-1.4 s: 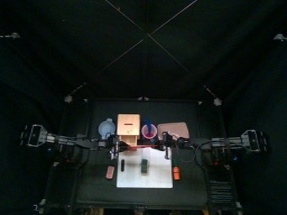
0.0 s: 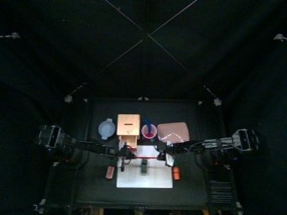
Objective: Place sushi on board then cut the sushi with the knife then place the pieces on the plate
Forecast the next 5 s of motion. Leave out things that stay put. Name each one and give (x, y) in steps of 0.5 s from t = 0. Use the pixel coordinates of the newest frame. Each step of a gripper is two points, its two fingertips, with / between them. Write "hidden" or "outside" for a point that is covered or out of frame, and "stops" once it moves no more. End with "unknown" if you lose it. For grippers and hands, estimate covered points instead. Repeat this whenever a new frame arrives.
red plastic knife: (146, 158) (147, 160) (148, 161) (148, 161) (148, 162) (147, 163) (147, 163) (147, 164) (147, 166) stops
left gripper: (136, 158)/(136, 156) (136, 160)/(136, 158) (137, 161)/(137, 159) (137, 162)/(137, 160) (136, 162)/(136, 161) (136, 163)/(136, 161) (136, 163)/(136, 162) (136, 164)/(136, 163) (136, 166)/(136, 164) stops
right gripper: (157, 157)/(157, 159) (158, 160)/(158, 162) (159, 162)/(159, 163) (158, 162)/(158, 164) (158, 162)/(158, 164) (158, 163)/(158, 164) (157, 163)/(157, 165) (158, 164)/(158, 166) stops

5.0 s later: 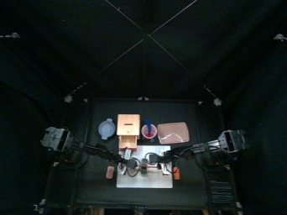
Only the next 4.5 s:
red plastic knife: (146, 167) (146, 168) (146, 169) (146, 170) (146, 172) (146, 173) (146, 174) (146, 173) (147, 169) (145, 166)
left gripper: (136, 167)/(136, 165) (135, 169)/(135, 167) (135, 170)/(135, 168) (135, 170)/(135, 168) (135, 172)/(135, 171) (135, 173)/(135, 171) (135, 174)/(135, 172) (135, 173)/(136, 172) (135, 170)/(136, 168) (134, 167)/(135, 165)
right gripper: (157, 166)/(157, 168) (157, 168)/(157, 170) (157, 169)/(157, 171) (158, 170)/(158, 171) (157, 172)/(157, 174) (157, 172)/(157, 174) (157, 173)/(157, 175) (158, 173)/(158, 175) (159, 169)/(159, 171) (157, 164)/(157, 166)

